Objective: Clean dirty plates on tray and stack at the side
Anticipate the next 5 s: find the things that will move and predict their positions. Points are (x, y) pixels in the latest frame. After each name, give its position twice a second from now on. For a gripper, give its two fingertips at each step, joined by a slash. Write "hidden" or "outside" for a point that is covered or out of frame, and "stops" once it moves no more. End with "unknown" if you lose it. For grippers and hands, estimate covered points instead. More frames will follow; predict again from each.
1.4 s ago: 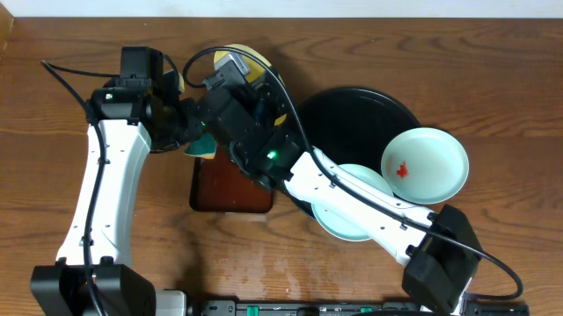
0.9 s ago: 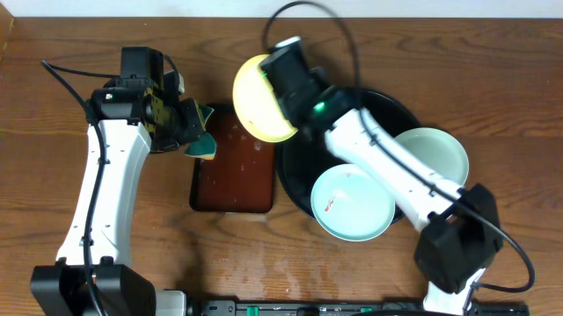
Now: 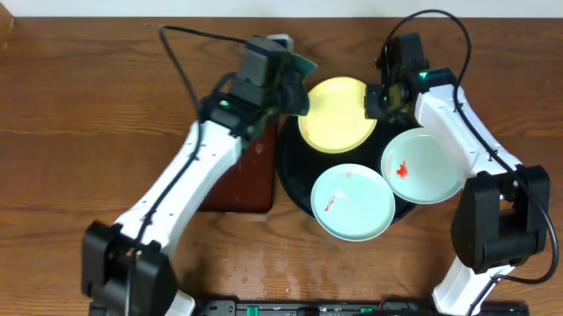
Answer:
yellow plate: (338, 115) (339, 120) (339, 124) stops
green and yellow sponge: (296, 83) (309, 99) (322, 115) (325, 127) (323, 133) (320, 128) (315, 119) (310, 111) (272, 105) (325, 108) (319, 116)
robot's left gripper: (298, 80)/(301, 80) (314, 90)/(317, 90) (327, 108)/(330, 108) (320, 125)/(322, 126) (320, 126)/(322, 126) (316, 122)/(318, 122) (309, 99)/(311, 100) (299, 101)/(301, 102) (274, 90)/(276, 90) (323, 99)/(326, 100) (316, 107)/(318, 108)
robot's right gripper: (375, 108)/(375, 108) (372, 119)/(372, 119) stops

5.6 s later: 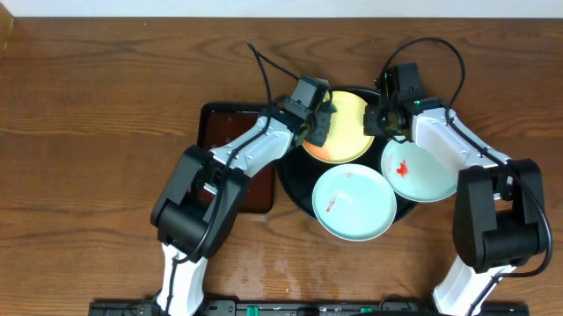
yellow plate: (337, 127) (337, 133) (339, 131) (337, 130) (334, 126) (346, 99) (315, 102) (281, 102) (258, 96) (250, 91) (290, 91)
green and yellow sponge: (318, 126) (318, 133) (325, 139) (289, 116) (231, 146) (219, 147) (209, 152) (197, 157) stops
robot's left gripper: (317, 119)/(319, 119) (317, 130)/(319, 130) (326, 133)/(328, 134) (281, 113)/(284, 113) (230, 137)/(232, 137) (217, 137)/(220, 136) (202, 139)/(204, 138) (187, 151)/(189, 150) (186, 152)/(188, 151) (186, 151)/(188, 151) (188, 146)/(191, 146)
robot's right gripper: (374, 121)/(374, 121) (373, 123)/(373, 123) (373, 122)/(373, 122) (374, 122)/(374, 122) (373, 118)/(373, 118) (388, 90)/(388, 90) (366, 86)/(366, 86) (315, 86)/(315, 86) (279, 75)/(279, 75) (267, 78)/(267, 78) (289, 83)/(289, 83)

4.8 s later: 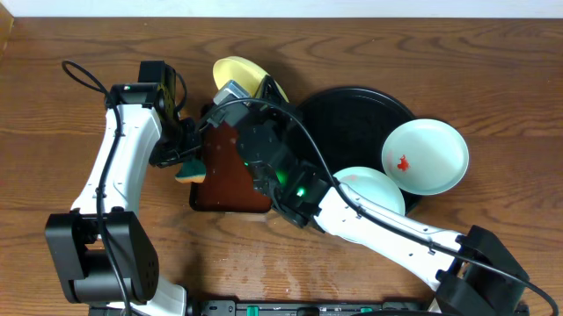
yellow plate: (252, 92) (347, 90) (441, 88) (483, 101) (489, 126) (493, 140) stops
pale green plate: (425, 157) (425, 157) (425, 157) (425, 157) (425, 157) (425, 157) (425, 157) (424, 157) (411, 134) (392, 107) (351, 118)
green and yellow sponge: (191, 158) (199, 154) (208, 151) (211, 149) (211, 149) (211, 149) (211, 150) (211, 150) (211, 150) (211, 149) (215, 143)
robot's left gripper: (186, 151)/(188, 150) (200, 143)/(203, 143) (209, 141)/(212, 140) (209, 141)/(212, 140) (209, 140)/(212, 140) (209, 140)/(212, 140) (209, 142)/(212, 141) (209, 142)/(212, 141) (209, 142)/(212, 142) (210, 141)/(212, 140) (211, 135)/(214, 135)
robot's right gripper: (269, 79)/(269, 79) (316, 75)/(316, 75) (468, 77)/(468, 77) (556, 144)/(556, 144) (521, 149)/(534, 163) (475, 139)/(493, 147) (466, 153)/(478, 157) (463, 160)/(470, 163) (456, 155)/(456, 155) (431, 114)/(431, 114) (382, 125)/(382, 125)

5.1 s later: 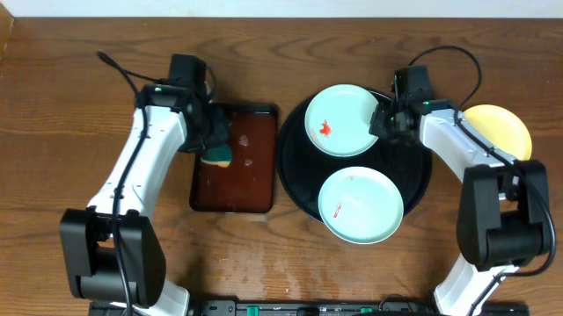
green and yellow sponge: (216, 142) (224, 135) (231, 128) (250, 115) (300, 98) (321, 107) (321, 119) (320, 124) (320, 126) (329, 126) (339, 119)
robot's left gripper: (215, 133)/(218, 133) (228, 127)/(231, 127) (230, 117)/(232, 117) (243, 98)/(245, 98) (308, 80)/(310, 80) (321, 96)/(324, 96) (319, 111)/(321, 112) (316, 120)/(319, 120) (318, 123)/(321, 123) (328, 122)/(331, 122) (342, 123)/(344, 123)
robot's right gripper: (379, 127)/(380, 127) (378, 119)/(391, 120) (377, 124)/(384, 124) (378, 124)/(378, 124) (376, 127)/(376, 127) stops

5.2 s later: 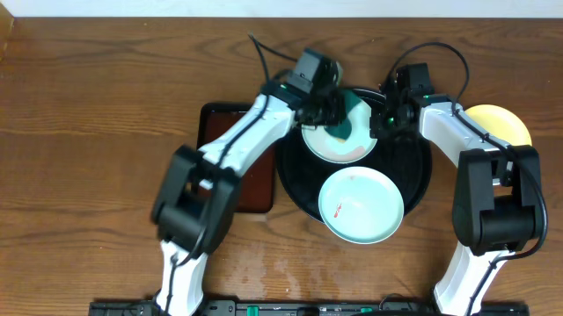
pale green plate: (340, 128) (340, 128) (340, 128) (340, 127) (350, 113) (346, 109) (342, 105) (340, 99) (387, 110) (446, 125) (506, 140)
green and yellow sponge: (341, 114) (291, 127) (242, 140) (223, 147) stops
robot's left gripper: (342, 109)/(344, 109) (322, 111)/(324, 111) (233, 120)/(236, 120) (219, 138)/(222, 138) stops
robot's right gripper: (375, 128)/(375, 128) (375, 128)/(375, 128) (373, 128)/(377, 128) (375, 125)/(375, 125) (391, 103)/(391, 103) (385, 91)/(385, 91) (368, 98)/(368, 98) (369, 98)/(369, 98) (385, 95)/(385, 95) (538, 116)/(538, 116) (548, 160)/(548, 160)

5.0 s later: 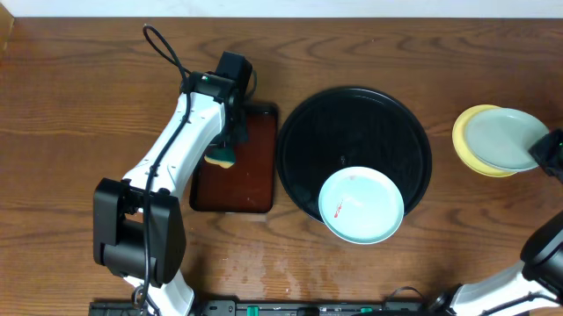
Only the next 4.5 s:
pale green plate: (506, 140) (500, 139) (494, 138) stops
light blue plate with red streak: (362, 205) (362, 205) (362, 205) (362, 205) (362, 205) (366, 205) (366, 205) (366, 205) (364, 203) (358, 192)
robot's right gripper: (548, 160)/(548, 160) (526, 139)/(538, 153) (418, 173)/(430, 178) (400, 207)/(411, 211) (393, 208)/(400, 211) (390, 212)/(403, 217) (392, 208)/(404, 213) (400, 215)/(411, 219) (400, 217)/(406, 220) (399, 203)/(399, 203)

